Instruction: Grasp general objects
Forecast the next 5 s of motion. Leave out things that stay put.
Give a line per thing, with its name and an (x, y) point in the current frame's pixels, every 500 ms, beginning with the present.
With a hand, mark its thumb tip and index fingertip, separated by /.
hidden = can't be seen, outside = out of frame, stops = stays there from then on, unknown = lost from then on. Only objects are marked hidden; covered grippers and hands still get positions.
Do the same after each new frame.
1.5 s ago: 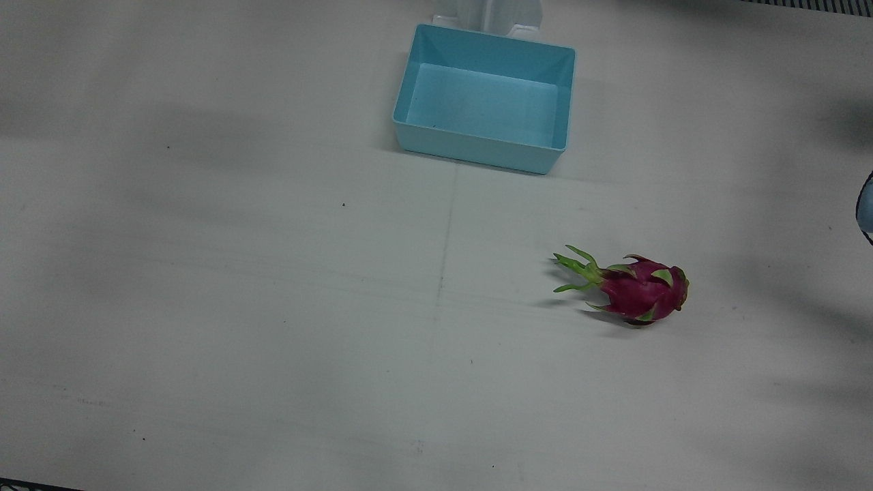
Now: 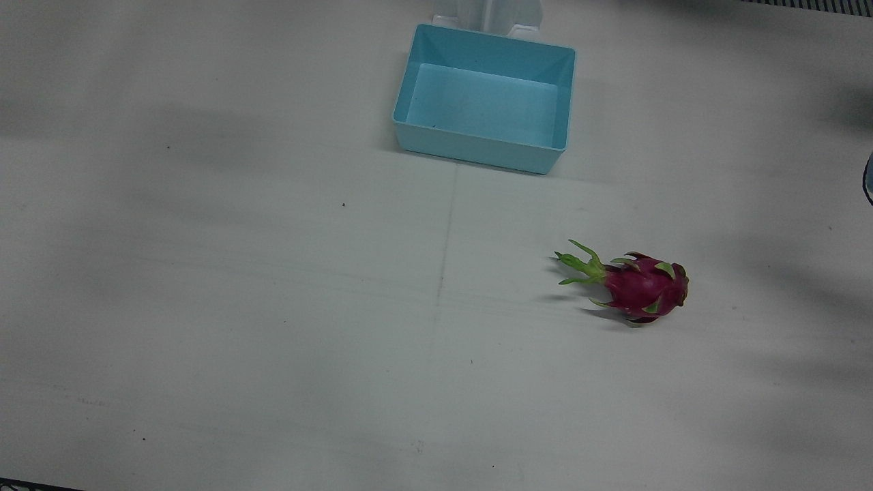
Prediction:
pink dragon fruit: (636, 285) (636, 285) (636, 285) (636, 285) (636, 285) (636, 284) (637, 279) (624, 260) (553, 179) (482, 98) (461, 67)
white five-fingered robot hand: outside outside (739, 233)/(727, 372) (710, 235)/(689, 360) (680, 238)/(651, 348) (659, 239)/(625, 337) (661, 237)/(635, 325) (649, 220)/(629, 300) (583, 147)/(551, 220) (518, 74)/(474, 141) (505, 45)/(448, 114)

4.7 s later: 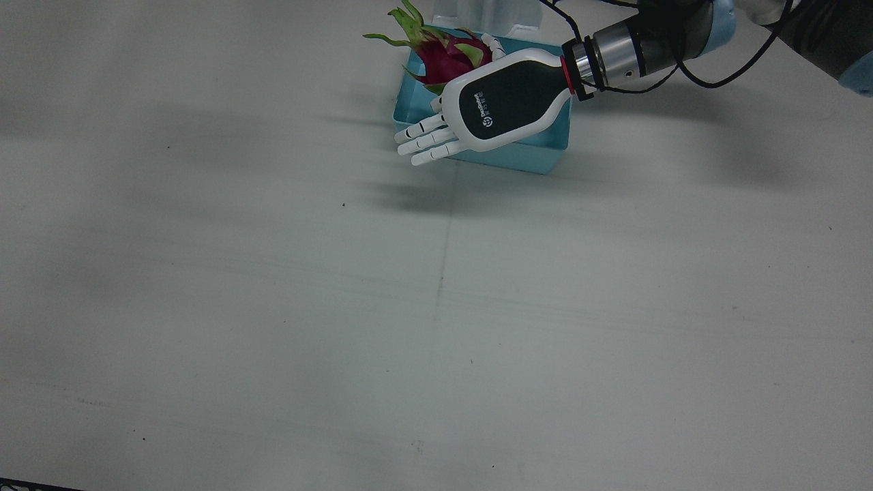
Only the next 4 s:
pink dragon fruit: (447, 59) (473, 76) (498, 93) (521, 108) (519, 112) stops
white five-fingered robot hand: (486, 38)/(436, 102) (523, 50)/(460, 125) (561, 63)/(483, 148) (599, 79)/(508, 178) (633, 123)/(553, 270) (668, 167)/(598, 362) outside outside outside

